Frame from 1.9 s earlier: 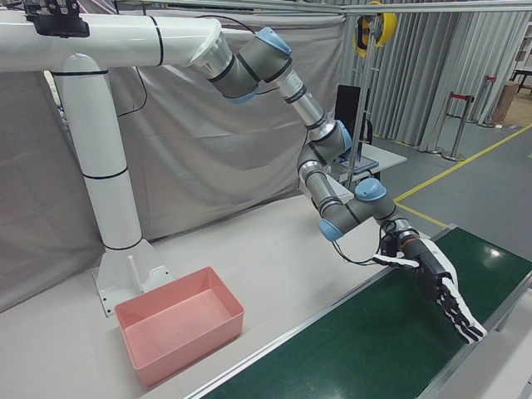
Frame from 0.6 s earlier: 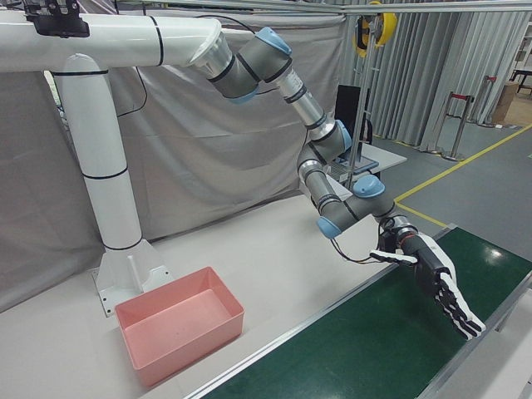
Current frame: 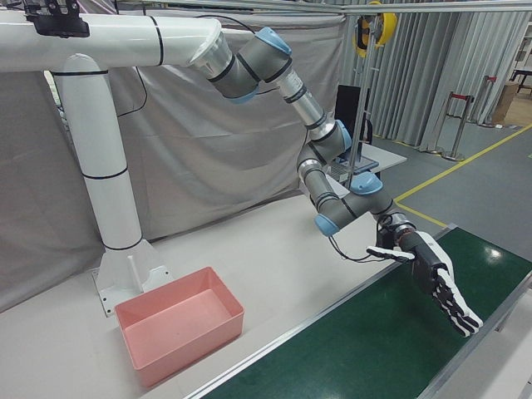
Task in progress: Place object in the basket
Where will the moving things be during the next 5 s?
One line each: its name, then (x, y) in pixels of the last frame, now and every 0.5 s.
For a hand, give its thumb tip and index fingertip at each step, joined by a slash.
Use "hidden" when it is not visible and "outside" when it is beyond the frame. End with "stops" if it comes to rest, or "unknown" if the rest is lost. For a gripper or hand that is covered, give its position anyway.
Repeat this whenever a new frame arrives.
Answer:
robot hand: (367, 249)/(481, 324) (367, 251)/(480, 326) (367, 253)/(479, 328) (367, 254)/(479, 330) (367, 255)/(479, 331) (366, 256)/(478, 332) (365, 256)/(476, 333) (364, 257)/(474, 335) (363, 258)/(472, 337) stops

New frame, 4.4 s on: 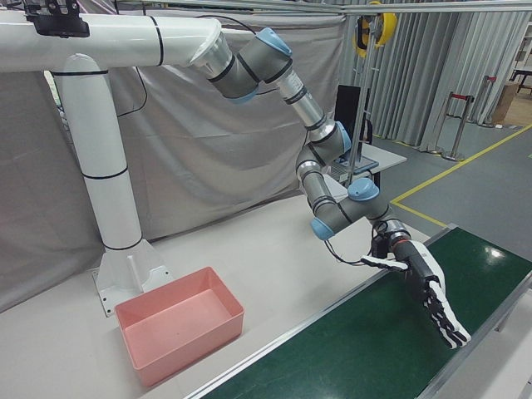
yellow-capped drink bottle: hidden hidden (208, 397) (222, 397) (237, 397) (248, 396) (260, 392) (271, 388) (282, 381) (293, 374) (303, 368)
robot hand: (362, 259)/(470, 338) (361, 260)/(470, 339) (360, 261)/(469, 339) (359, 263)/(469, 340) (358, 265)/(469, 340) (357, 265)/(468, 341) (349, 268)/(456, 348) (341, 271)/(444, 355) (326, 281)/(428, 374) (312, 290)/(414, 390) (307, 294)/(410, 394)

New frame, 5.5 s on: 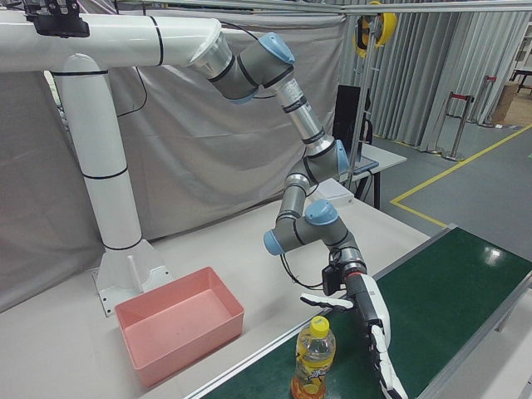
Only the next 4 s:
yellow-capped drink bottle: (313, 361) (318, 355) (323, 350) (328, 344) (311, 332) (272, 315) (224, 296) (186, 279) (185, 267)
robot hand: (301, 298)/(406, 397) (300, 311)/(376, 382) (300, 324)/(346, 365) (299, 336)/(316, 349) (284, 324)/(299, 337) (250, 302)/(258, 321) (209, 277)/(207, 303) (175, 253)/(167, 287) (167, 235)/(166, 278)

